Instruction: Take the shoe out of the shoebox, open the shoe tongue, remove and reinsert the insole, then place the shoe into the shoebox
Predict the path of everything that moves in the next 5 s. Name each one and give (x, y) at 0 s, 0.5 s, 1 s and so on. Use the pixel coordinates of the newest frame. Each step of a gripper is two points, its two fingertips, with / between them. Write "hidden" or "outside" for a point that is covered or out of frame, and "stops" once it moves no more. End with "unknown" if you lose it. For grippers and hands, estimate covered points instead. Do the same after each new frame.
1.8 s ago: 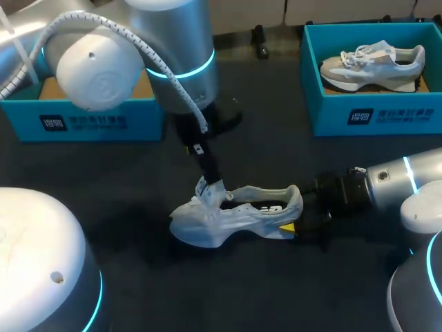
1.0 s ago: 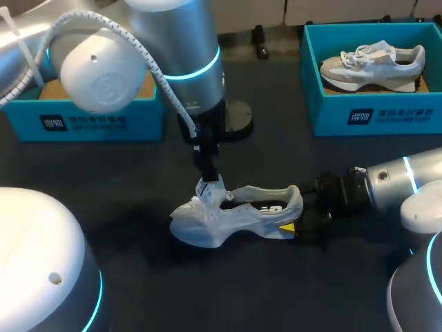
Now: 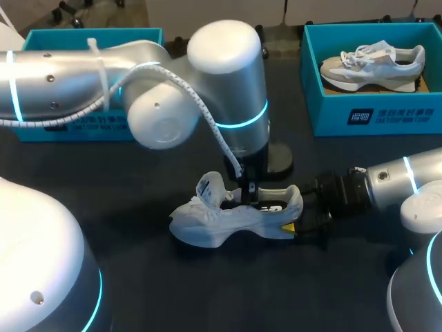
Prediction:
blue and black insole: (242, 212) (242, 212) (242, 212) (242, 212) (242, 212) (242, 212) (242, 211) (242, 209) (242, 206) (242, 203) (247, 198)
robot's left gripper: (253, 202)/(253, 202) (258, 208)/(258, 208) (256, 213)/(255, 213) (252, 218)/(252, 222) (254, 212)/(252, 224) (252, 217)/(252, 220) (251, 214)/(251, 216) (248, 206)/(248, 207) (246, 199)/(246, 200) (243, 198)/(243, 199) (246, 188)/(246, 189)

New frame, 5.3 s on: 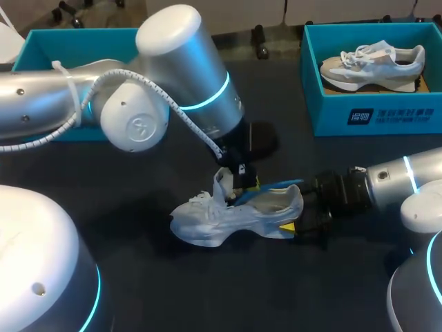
blue and black insole: (251, 195) (256, 197) (256, 197) (256, 197) (258, 196) (262, 189) (274, 175) (292, 158) (311, 140) (321, 128) (321, 127)
robot's left gripper: (256, 188)/(256, 189) (265, 188)/(264, 195) (266, 187)/(265, 202) (270, 189)/(270, 204) (274, 196)/(274, 198) (278, 184)/(278, 186) (291, 162)/(291, 164) (308, 141)/(308, 143) (329, 120)/(330, 121) (339, 106)/(339, 106) (337, 105)/(337, 106)

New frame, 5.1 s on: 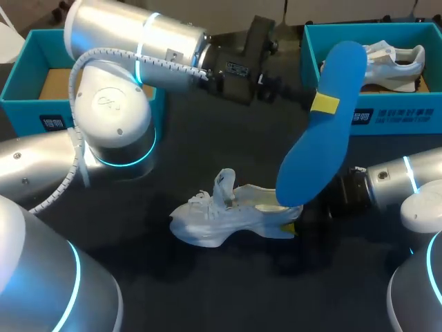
blue and black insole: (321, 127) (324, 108) (315, 110) (299, 100) (284, 107) (282, 118) (276, 124) stops
robot's left gripper: (337, 106)/(337, 106) (337, 85)/(337, 86) (325, 71)/(325, 70) (309, 51)/(309, 49) (292, 58)/(291, 57) (286, 75)/(286, 74) (279, 81)/(278, 80) stops
robot's right gripper: (281, 228)/(278, 202) (281, 228)/(278, 202) (281, 228)/(278, 202) (281, 228)/(278, 202) (281, 228)/(278, 202) (281, 228)/(278, 202) (281, 228)/(278, 202) (281, 230)/(278, 200) (285, 229)/(282, 198) (295, 226)/(293, 194) (299, 224)/(296, 191)

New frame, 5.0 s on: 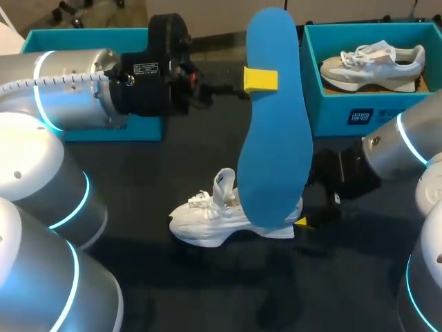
robot's right gripper: (299, 224)/(296, 191) (296, 220)/(293, 187) (296, 213)/(296, 181) (292, 213)/(294, 180) (290, 211)/(293, 179) (288, 211)/(292, 178) (287, 211)/(291, 178) (279, 202)/(281, 170) (268, 200)/(268, 170) (257, 203)/(256, 186) (256, 202)/(256, 201)

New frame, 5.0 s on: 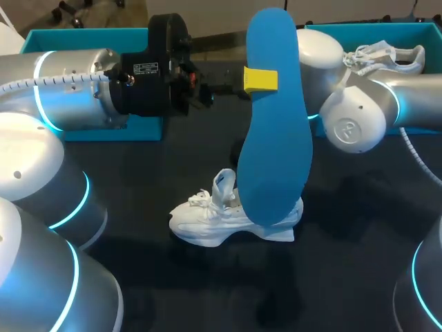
white sneaker: (233, 215) (233, 194) (238, 193) (243, 192) (253, 193) (258, 196) (257, 200) stops
robot's right gripper: (256, 202)/(256, 201) (257, 195)/(257, 194) (261, 197)/(262, 196) (265, 200)/(266, 199) (272, 206)/(273, 206) (274, 204)/(276, 204) (270, 210)/(271, 210) (268, 212)/(274, 212) (255, 207)/(287, 209) (250, 199)/(285, 206) (259, 173)/(293, 186)

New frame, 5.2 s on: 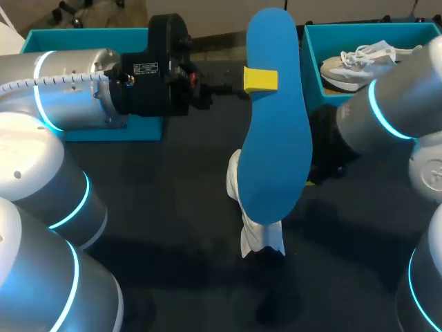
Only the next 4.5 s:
blue and black insole: (275, 123) (275, 123) (275, 123) (275, 123) (264, 117) (253, 110) (256, 98) (251, 107) (246, 107) (240, 107)
robot's left gripper: (278, 81)/(278, 80) (278, 81)/(278, 80) (278, 81)/(278, 80) (278, 81)/(278, 80) (278, 97)/(277, 97) (257, 96)/(256, 98) (257, 94)/(257, 97) (252, 107)/(251, 110) (238, 113)/(237, 116) (239, 115)/(239, 117)
robot's right gripper: (267, 165)/(299, 181) (292, 154)/(316, 173) (310, 130)/(324, 154) (312, 127)/(322, 151) (321, 106)/(323, 131) (323, 92)/(324, 117) (325, 91)/(325, 115) (324, 85)/(325, 114) (322, 86)/(322, 118) (320, 84)/(321, 116)

